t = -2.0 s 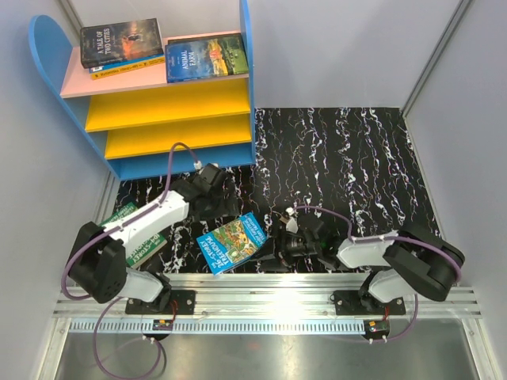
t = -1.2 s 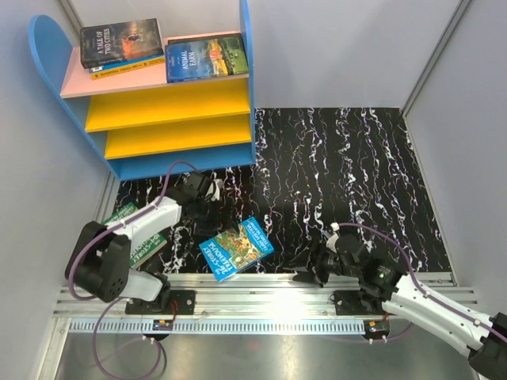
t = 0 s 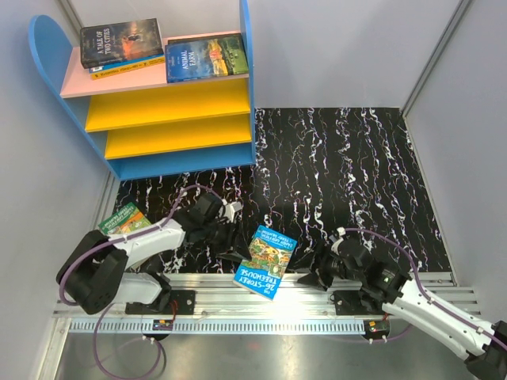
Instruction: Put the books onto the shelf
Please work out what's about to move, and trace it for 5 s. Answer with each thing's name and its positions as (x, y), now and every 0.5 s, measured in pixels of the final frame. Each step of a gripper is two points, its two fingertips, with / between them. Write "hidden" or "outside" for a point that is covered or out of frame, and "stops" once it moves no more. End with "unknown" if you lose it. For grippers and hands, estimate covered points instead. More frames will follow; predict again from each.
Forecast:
blue 26-Storey Treehouse book: (265, 262) (278, 261) (290, 261) (295, 260) (285, 260) (278, 263) (277, 273) (273, 283) (264, 284) (257, 286) (252, 286)
robot's left gripper: (243, 260)/(251, 258) (263, 257)/(269, 255) (281, 275)/(288, 273) (297, 273)/(297, 273) (293, 270)/(293, 270) (296, 266)/(296, 266) (294, 268)/(294, 268) (292, 266)/(292, 266) (280, 267)/(280, 267) (255, 280)/(264, 276) (246, 284)/(261, 276)
robot's right gripper: (289, 268)/(298, 280) (290, 267)/(298, 279) (294, 268)/(302, 280) (307, 275)/(316, 287) (314, 270)/(328, 282) (292, 249)/(300, 261) (292, 250)/(301, 266) (273, 253)/(282, 270) (262, 249)/(268, 267) (258, 258)/(265, 274) (261, 272)/(261, 272)

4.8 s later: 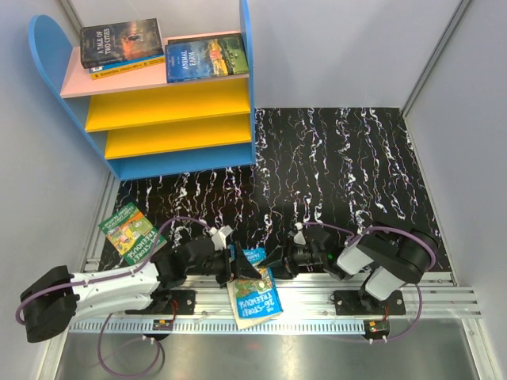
blue 26-Storey Treehouse book: (253, 287) (248, 284) (216, 222) (199, 165) (195, 136) (199, 117) (187, 97) (201, 104) (209, 95) stops
robot's left gripper: (247, 284)/(261, 277) (241, 279)/(261, 272) (190, 229)/(215, 220) (137, 222)/(155, 208) (143, 228)/(163, 215) (147, 231)/(167, 219) (134, 228)/(151, 223) (122, 241)/(130, 243) (118, 241)/(122, 246) (119, 241)/(122, 242) (135, 238)/(146, 235)
robot's right gripper: (258, 265)/(263, 273) (255, 267)/(257, 269) (230, 206)/(232, 208) (215, 152)/(218, 155) (203, 117)/(204, 121) (220, 114)/(221, 118) (205, 97)/(206, 101) (211, 115)/(213, 119) (208, 87)/(213, 100) (225, 90)/(231, 113) (216, 107)/(226, 131)

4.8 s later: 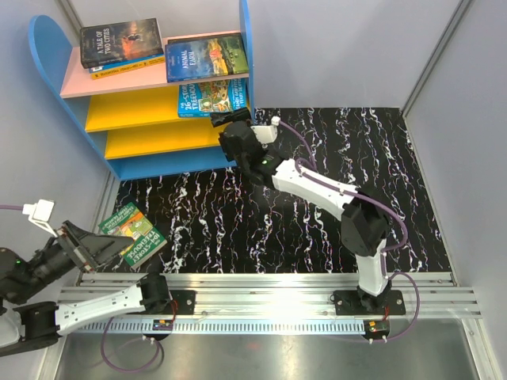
green 104-Storey Treehouse book: (133, 235) (133, 235) (133, 235) (133, 235) (133, 235) (133, 235) (144, 233) (161, 233) (178, 235) (196, 236) (198, 237)
robot's left gripper: (125, 239)/(132, 238) (146, 228)/(164, 216) (182, 222)/(210, 208) (132, 243)/(148, 217) (103, 245)/(113, 219) (99, 242)/(109, 218) (114, 223)/(126, 203) (146, 222)/(161, 204) (170, 230)/(188, 213) (180, 243)/(200, 226) (170, 242)/(191, 227)
robot's right gripper: (214, 114)/(224, 138) (188, 137)/(204, 156) (225, 222)/(247, 233) (241, 238)/(263, 246) (255, 249)/(279, 255) (250, 241)/(275, 245) (248, 242)/(274, 247) (253, 250)/(278, 254) (242, 237)/(262, 246) (237, 235)/(256, 244) (238, 236)/(257, 246)

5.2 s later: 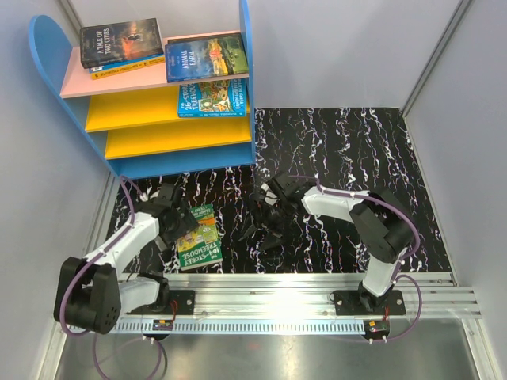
green 104-Storey Treehouse book: (198, 237) (200, 235) (200, 235) (201, 235) (203, 233) (209, 230) (224, 226) (243, 222) (255, 219) (260, 217) (262, 215)
robot's left gripper: (172, 245)/(193, 231) (176, 243)/(197, 228) (178, 237)/(198, 223) (177, 241)/(198, 228) (184, 237)/(203, 223) (188, 231)/(207, 218) (201, 222)/(217, 210) (227, 225)/(237, 215) (236, 220)/(245, 211) (240, 216)/(249, 207) (242, 215)/(250, 207)
robot's right gripper: (240, 239)/(260, 249) (242, 241)/(262, 250) (242, 241)/(262, 250) (246, 247)/(267, 257) (247, 248)/(268, 258) (248, 249)/(268, 258) (248, 250)/(269, 258) (248, 251)/(269, 260) (255, 247)/(278, 253) (271, 232)/(295, 232) (259, 221)/(281, 223)

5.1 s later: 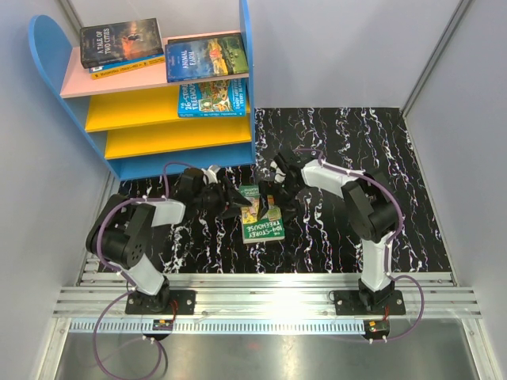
green 104-Storey Treehouse book: (262, 214) (261, 210) (270, 215) (273, 217) (274, 218) (268, 215) (270, 218) (273, 221) (276, 225) (278, 220) (281, 214)
robot's left gripper: (243, 212)/(251, 204) (260, 204)/(266, 197) (257, 217)/(265, 212) (266, 218)/(268, 216) (272, 221)/(272, 221) (276, 213)/(276, 213) (277, 205)/(277, 205) (278, 204)/(278, 204) (271, 233)/(274, 227) (277, 225)/(281, 219) (240, 211)/(260, 207)
robot's right gripper: (259, 219)/(281, 222) (260, 217)/(281, 223) (271, 222)/(291, 227) (272, 222)/(293, 228) (281, 210)/(299, 219) (277, 208)/(286, 223) (279, 201)/(280, 215) (279, 200)/(280, 215) (279, 204)/(280, 217) (281, 218)/(283, 221) (290, 208)/(294, 211)

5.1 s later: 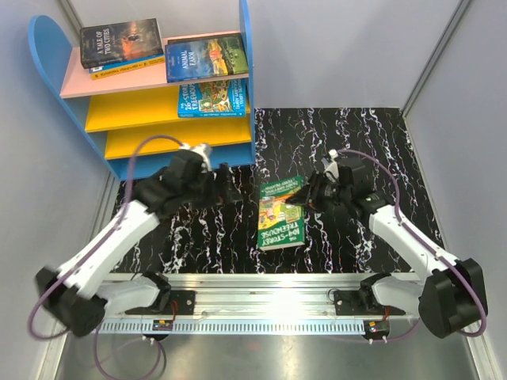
green 104-Storey Treehouse book: (281, 213) (208, 152) (194, 114) (205, 100) (212, 91) (207, 86) (209, 111) (199, 97) (208, 89) (208, 98) (208, 97)
robot's left gripper: (215, 202)/(241, 197) (141, 215)/(172, 208) (143, 233)/(171, 231) (141, 233)/(168, 232) (143, 232)/(170, 231) (143, 232)/(170, 231) (144, 233)/(172, 232) (143, 233)/(170, 232) (142, 233)/(170, 231) (147, 236)/(175, 234) (146, 236)/(174, 234)
robot's right gripper: (287, 202)/(290, 204) (214, 132)/(217, 135) (202, 112)/(205, 117) (218, 93)/(219, 98) (223, 86)/(224, 92) (213, 74)/(217, 99) (220, 106)/(223, 125) (208, 103)/(209, 109) (212, 80)/(216, 107) (204, 101)/(205, 129) (201, 109)/(201, 109)

